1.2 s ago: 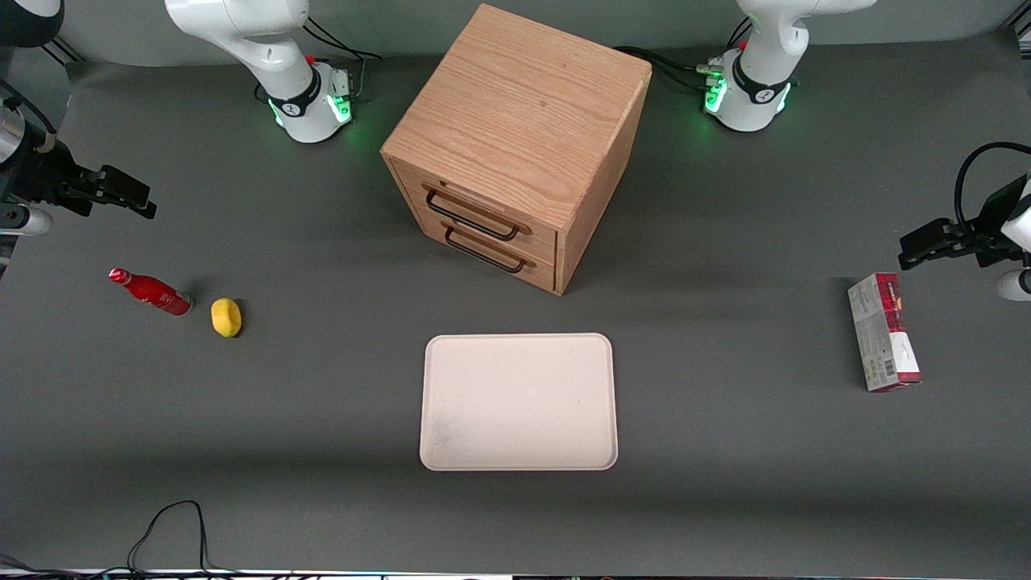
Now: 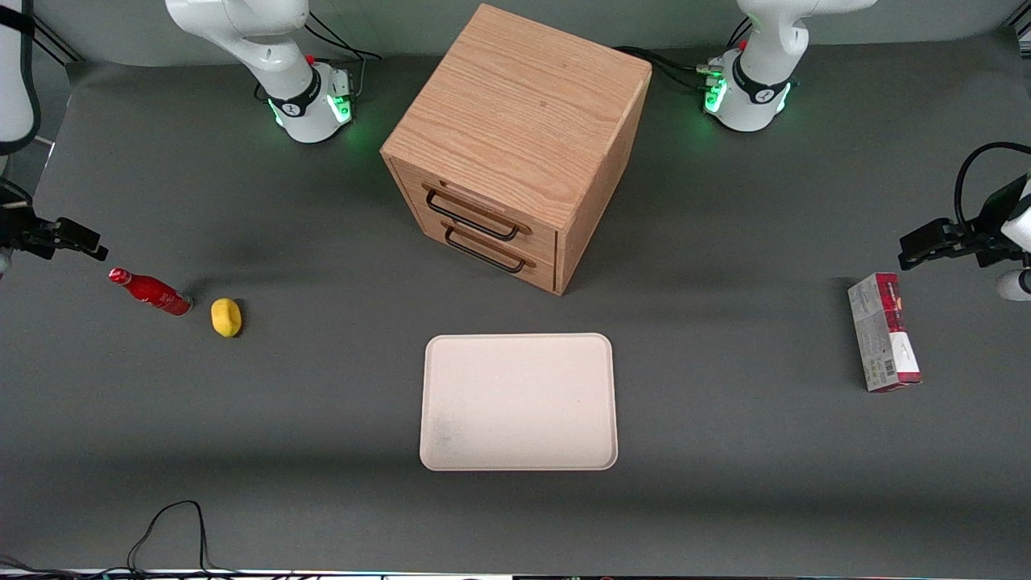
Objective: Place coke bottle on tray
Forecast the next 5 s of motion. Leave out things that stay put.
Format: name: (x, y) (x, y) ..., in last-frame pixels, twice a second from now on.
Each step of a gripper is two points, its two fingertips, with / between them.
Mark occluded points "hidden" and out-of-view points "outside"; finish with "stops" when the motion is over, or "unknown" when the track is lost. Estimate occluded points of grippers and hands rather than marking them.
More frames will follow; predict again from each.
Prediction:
red coke bottle: (153, 292) (153, 292) (153, 292) (153, 293) (152, 302) (126, 306) (198, 303) (339, 351) (425, 407) (443, 434) (443, 438)
gripper: (56, 256)/(105, 258) (86, 278)/(132, 277) (97, 284)/(140, 283) (111, 284)/(145, 283) (123, 290)/(138, 290) (84, 301)/(101, 303) (126, 280)/(145, 285) (322, 334)/(343, 340) (412, 405)/(431, 409) (423, 423)/(440, 427) (396, 427)/(441, 440)

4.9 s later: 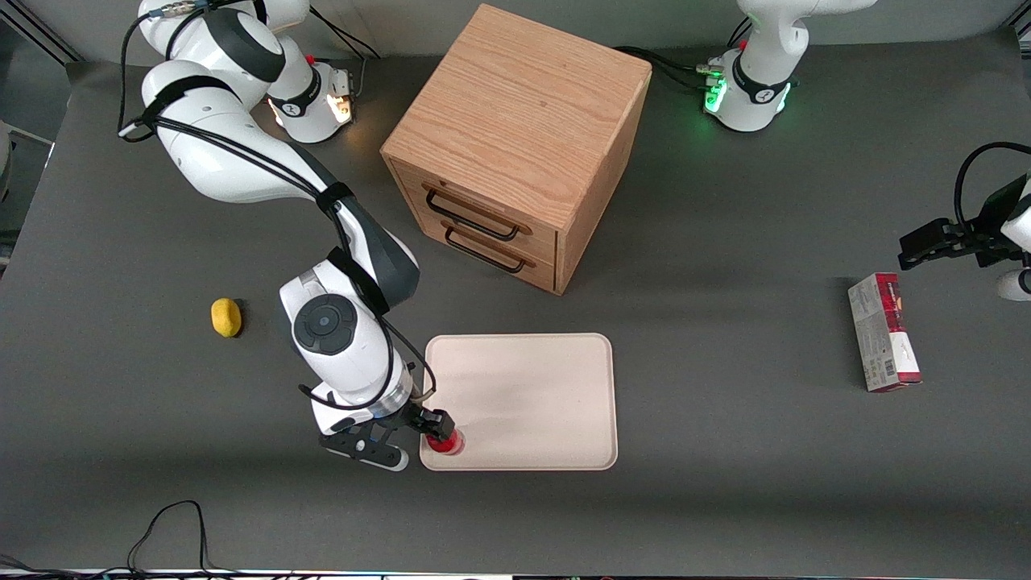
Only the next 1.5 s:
gripper: (402, 426)/(441, 437) (328, 411)/(378, 425) (163, 326)/(219, 329) (130, 246)/(186, 248)

